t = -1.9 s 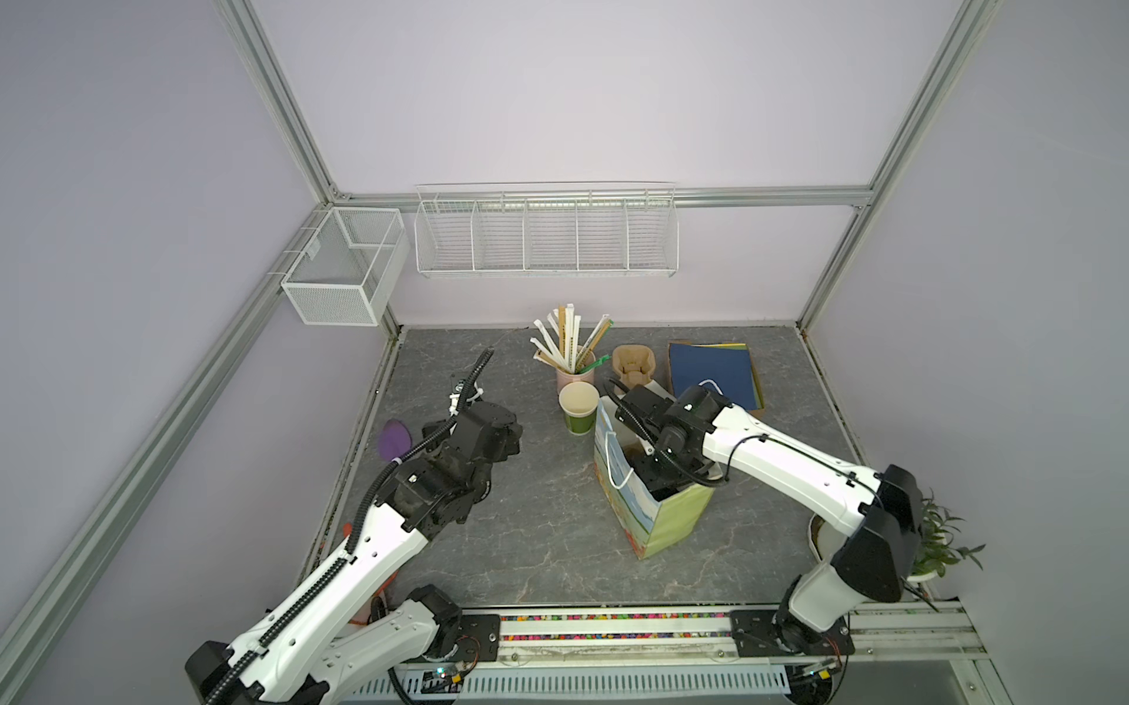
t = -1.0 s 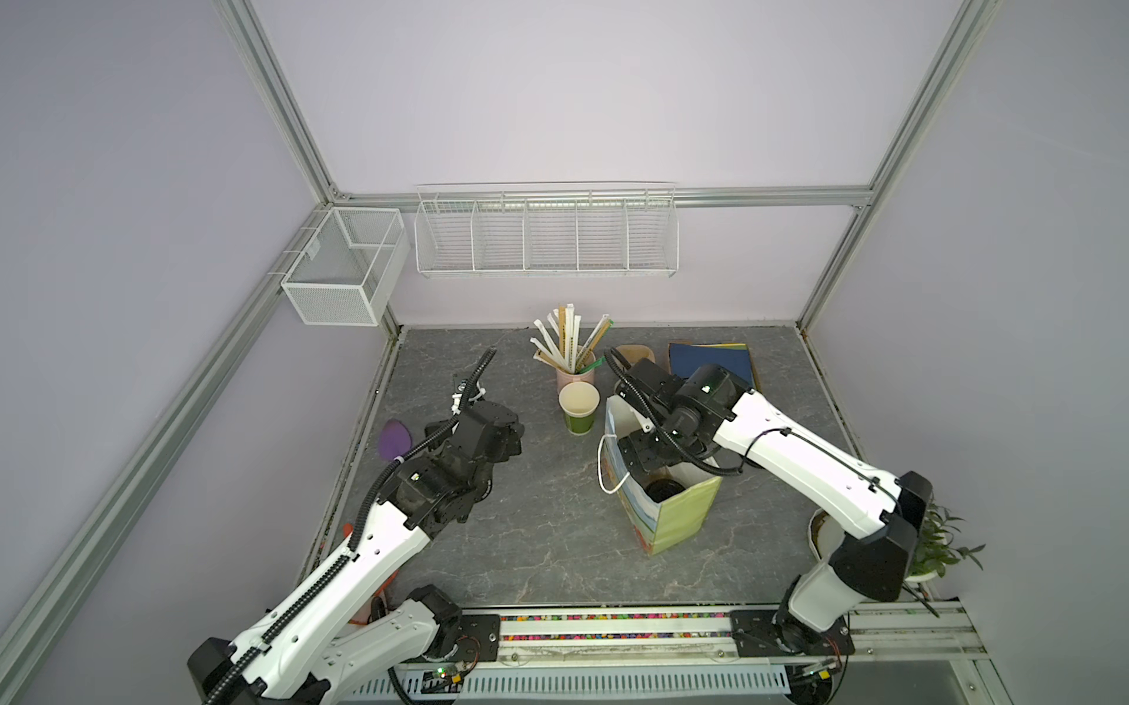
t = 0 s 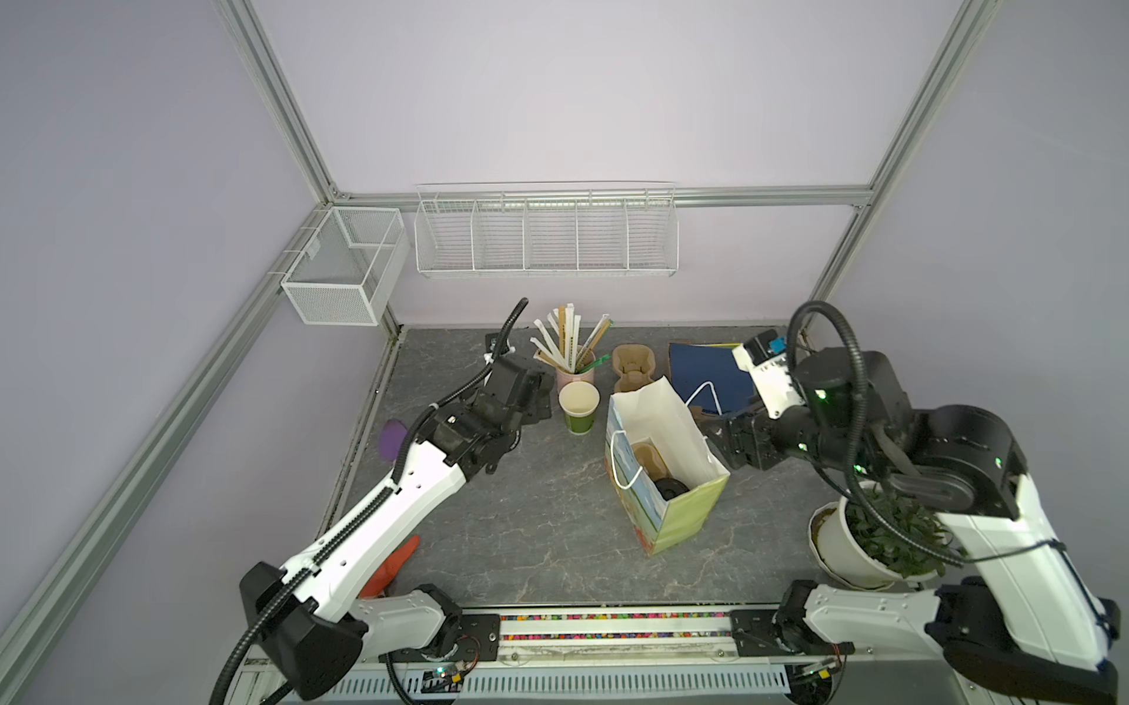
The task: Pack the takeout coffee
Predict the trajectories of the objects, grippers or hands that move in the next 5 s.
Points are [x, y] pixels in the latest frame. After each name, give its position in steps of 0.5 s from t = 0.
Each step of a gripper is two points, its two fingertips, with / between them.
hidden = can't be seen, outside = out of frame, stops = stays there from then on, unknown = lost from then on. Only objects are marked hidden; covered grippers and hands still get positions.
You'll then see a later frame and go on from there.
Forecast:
left gripper: [538, 412]/[545, 391] [575, 365]/[591, 358] [561, 357]/[577, 350] [547, 350]/[563, 343] [537, 343]/[553, 337] [541, 336]/[557, 330] [546, 331]/[562, 324] [551, 328]/[564, 324] stops
right gripper: [716, 460]/[704, 428] [766, 504]/[744, 464] [766, 515]/[744, 472] [767, 525]/[743, 481] [768, 535]/[743, 489] stops

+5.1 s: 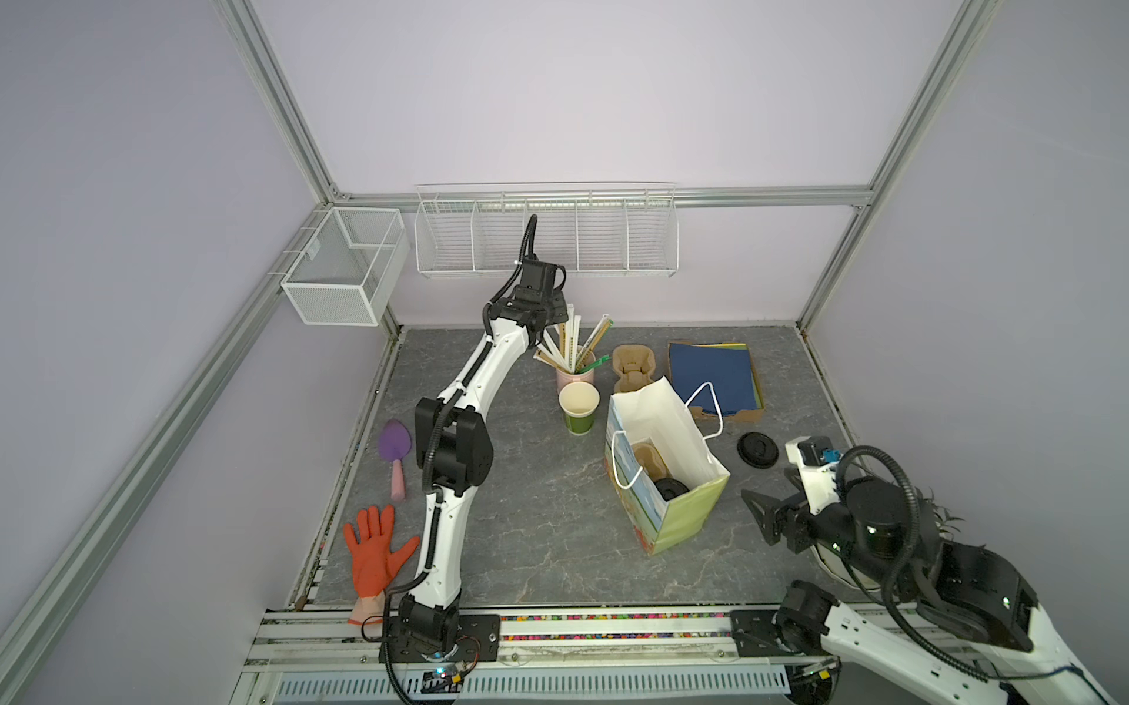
paper-wrapped straw: [561, 338] [561, 338] [561, 339] [561, 340] [557, 329] [552, 318] [554, 303] [589, 328] [626, 361] [655, 403] [657, 453]
left gripper: [556, 324]/[563, 321] [556, 324]/[561, 323] [556, 326]/[560, 324] [556, 328]/[559, 326] [551, 315]/[555, 313] [547, 303]/[550, 301] [548, 289]/[552, 288] [582, 314]/[587, 312] [619, 345]/[624, 344] [649, 388]/[654, 386] [666, 423]/[675, 418]

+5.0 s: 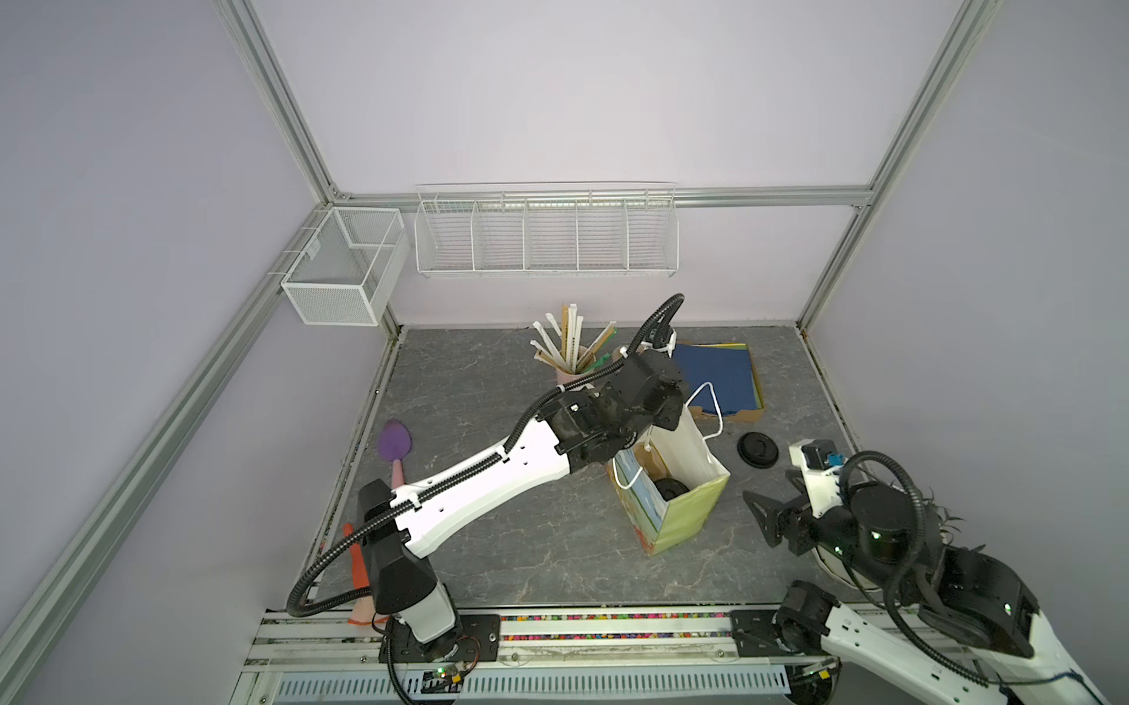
paper-wrapped straw: [656, 456] [654, 469] [663, 473] stops
blue napkin: [713, 377] [713, 377] [713, 377] [713, 377] [711, 377] [708, 377] [707, 377] [709, 375] [714, 366] [741, 346] [759, 354]
left gripper: [667, 425]/[676, 419] [665, 398]/[683, 390] [588, 414]/[596, 391] [537, 424]/[536, 389] [529, 425]/[524, 385] stops
right gripper: [771, 541]/[743, 493] [769, 525]/[748, 478] [750, 438]/[742, 405] [736, 389]/[726, 364] [728, 390]/[708, 370] [720, 384]/[709, 374] [715, 380]/[709, 375] [712, 376]/[707, 372] [714, 363]/[710, 360] [744, 357]/[742, 352] [770, 366]/[768, 360]

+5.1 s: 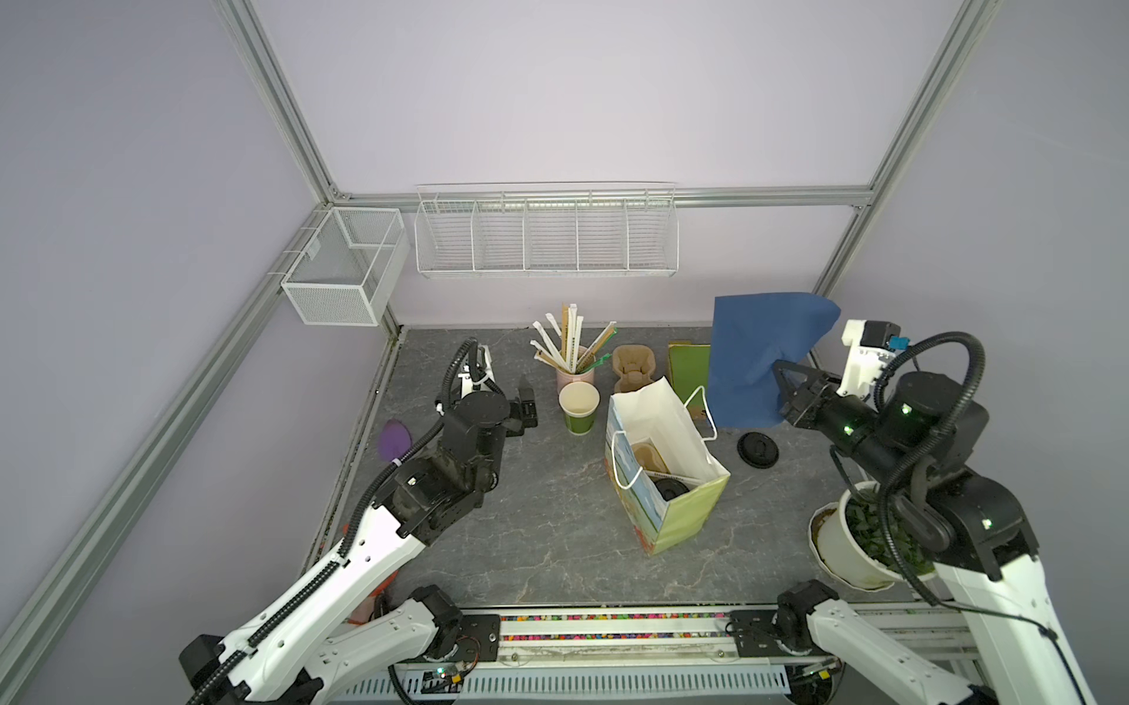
blue napkin: [762, 358] [712, 378] [673, 402] [658, 427] [655, 438] [658, 451] stops
left gripper: [531, 425]/[524, 379] [531, 425]/[524, 379] [531, 425]/[524, 379] [532, 425]/[525, 379] [534, 425]/[527, 380] [534, 425]/[527, 381] [531, 423]/[524, 379] [503, 433]/[503, 400] [476, 439]/[482, 415] [466, 434]/[474, 416] [456, 426]/[470, 422]
right gripper: [774, 368]/[773, 363] [728, 390]/[728, 384] [689, 417]/[689, 410] [672, 448]/[672, 441] [661, 469]/[663, 457] [675, 480]/[665, 445] [745, 438]/[738, 395] [751, 443]/[749, 406] [746, 453]/[748, 421] [744, 451]/[748, 421] [741, 453]/[742, 427]

